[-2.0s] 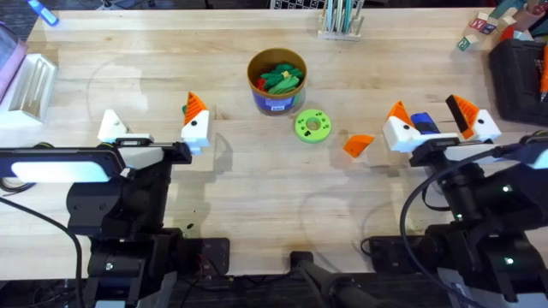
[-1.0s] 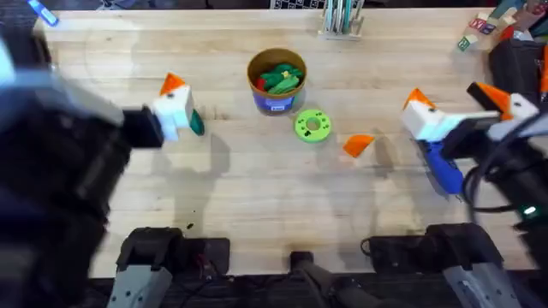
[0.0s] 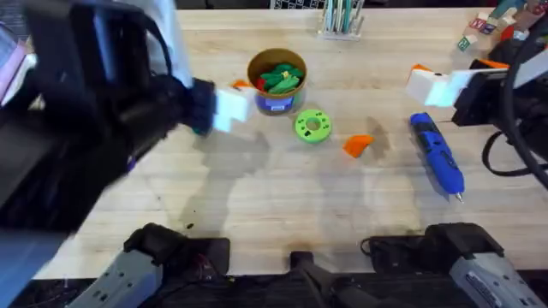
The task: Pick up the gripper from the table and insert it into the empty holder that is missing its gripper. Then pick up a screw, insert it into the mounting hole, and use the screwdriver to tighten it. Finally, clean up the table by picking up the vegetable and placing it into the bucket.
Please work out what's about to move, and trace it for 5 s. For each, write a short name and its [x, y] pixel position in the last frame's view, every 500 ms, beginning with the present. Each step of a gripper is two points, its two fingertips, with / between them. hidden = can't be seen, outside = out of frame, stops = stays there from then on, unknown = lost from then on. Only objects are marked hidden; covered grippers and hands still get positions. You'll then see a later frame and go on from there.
orange gripper finger: [358, 145] [358, 145] [358, 145] [358, 145] [358, 145] [358, 145] [358, 145] [358, 145] [358, 145] [357, 145] [314, 121]
left gripper: [167, 68]/[241, 80] [209, 58]/[298, 103] [201, 66]/[293, 105] [175, 79]/[265, 100] [182, 101]/[261, 118] [188, 107]/[262, 125] [188, 107]/[263, 126] [201, 111]/[271, 138] [217, 116]/[283, 155] [229, 120]/[290, 167] [229, 120]/[290, 167]
right gripper: [414, 65]/[475, 60] [414, 65]/[475, 60] [414, 65]/[475, 60] [414, 65]/[475, 60] [414, 65]/[475, 60] [414, 66]/[474, 61] [411, 75]/[468, 71] [391, 101]/[437, 91] [366, 133]/[397, 115] [350, 152]/[365, 136] [310, 126]/[314, 116]

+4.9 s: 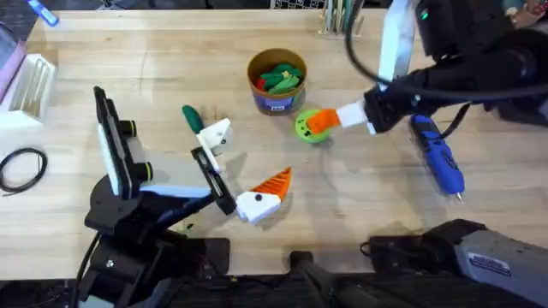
orange gripper finger: [324, 121] [274, 124] [249, 131] [240, 130] [229, 129] [225, 130] [235, 134] stops
left gripper: [229, 120]/[290, 167] [229, 120]/[290, 167] [228, 119]/[290, 166] [226, 118]/[288, 163] [219, 116]/[283, 154] [228, 118]/[282, 153] [258, 126]/[289, 164] stops
right gripper: [319, 126]/[324, 115] [272, 129]/[276, 120] [256, 128]/[258, 130] [248, 124]/[251, 132] [230, 122]/[235, 131] [215, 120]/[227, 127] [227, 121]/[247, 121] [265, 132]/[283, 125] [299, 141]/[313, 129] [303, 137]/[309, 131] [308, 133]/[311, 130]

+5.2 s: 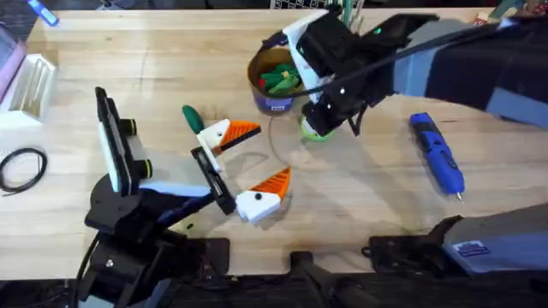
orange gripper finger: [236, 134] [236, 134] [236, 134] hidden hidden [236, 134] [236, 133] [240, 139] [248, 149] [253, 152] [253, 152]
small black screw: hidden hidden hidden hidden hidden hidden [218, 131] [222, 137] [230, 149] [232, 154] [232, 154]
left gripper: [260, 127]/[289, 167] [260, 127]/[289, 167] [260, 127]/[290, 167] [260, 127]/[290, 168] [260, 127]/[290, 169] [260, 127]/[290, 168] [260, 127]/[290, 169] [264, 132]/[286, 162] [271, 141]/[278, 152] [274, 145]/[276, 148] [274, 145]/[276, 148]
right gripper: [310, 131]/[313, 128] [280, 91]/[283, 88] [231, 118]/[233, 115] [218, 128]/[221, 125] [217, 133]/[219, 130] [212, 139]/[223, 126] [234, 117]/[261, 80] [304, 129]/[335, 87] [345, 141]/[379, 113] [385, 122]/[445, 118] [417, 140]/[466, 137]

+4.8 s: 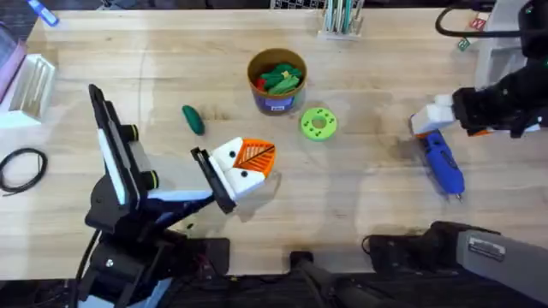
blue electric screwdriver: [438, 154] [438, 154] [438, 154] [445, 118] [451, 82] [440, 58] [351, 48] [266, 58] [231, 68] [226, 72] [224, 72]
right gripper: [416, 136]/[471, 135] [418, 145]/[458, 139] [416, 143]/[448, 139] [430, 102]/[460, 92] [444, 60]/[472, 44] [435, 38]/[466, 17] [345, 25]/[368, 7] [250, 42]/[268, 23] [207, 59]/[225, 38] [203, 64]/[220, 44] [200, 65]/[217, 45]

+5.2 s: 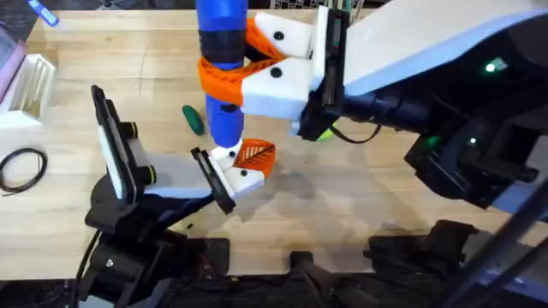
blue electric screwdriver: [223, 70] [223, 74] [223, 74] [226, 75] [224, 78] [225, 76] [225, 73] [222, 69] [218, 65] [220, 49] [269, 33]
right gripper: [199, 63]/[217, 44] [199, 69]/[216, 49] [200, 69]/[216, 49] [201, 72]/[218, 50] [200, 74]/[217, 53] [201, 72]/[217, 51] [202, 70]/[218, 48] [197, 57]/[215, 30] [190, 37]/[211, 7] [197, 20]/[215, 6] [250, 9]/[268, 3]

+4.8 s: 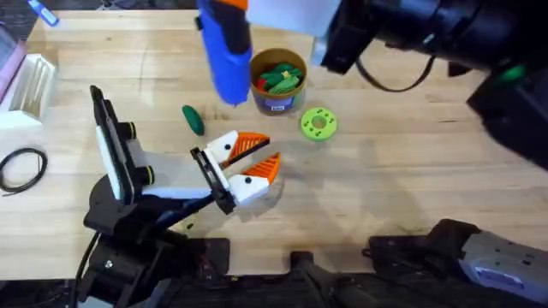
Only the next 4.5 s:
orange gripper finger: [246, 146] [251, 151] [253, 152] [253, 152] [243, 141] [230, 126] [179, 115] hidden [173, 127] [188, 119]
small black screw: [227, 147] [231, 152] [232, 154] [232, 154] [224, 142] [212, 128] [157, 118] hidden hidden hidden
blue electric screwdriver: [223, 26] [338, 43] [401, 79] [413, 104] [411, 108] stops
left gripper: [269, 139]/[279, 151] [272, 143]/[276, 148] [273, 145]/[275, 147] [273, 145]/[275, 147] [266, 134]/[283, 158] [254, 118]/[285, 155] [196, 104]/[246, 121] [167, 107]/[224, 103] [178, 129]/[218, 104] [188, 120]/[204, 114]
right gripper: [205, 0]/[223, 0] [316, 23]/[336, 9] [379, 68]/[397, 53] [385, 101]/[400, 86] [367, 103]/[398, 72] [353, 68]/[397, 31] [341, 60]/[382, 25] stops

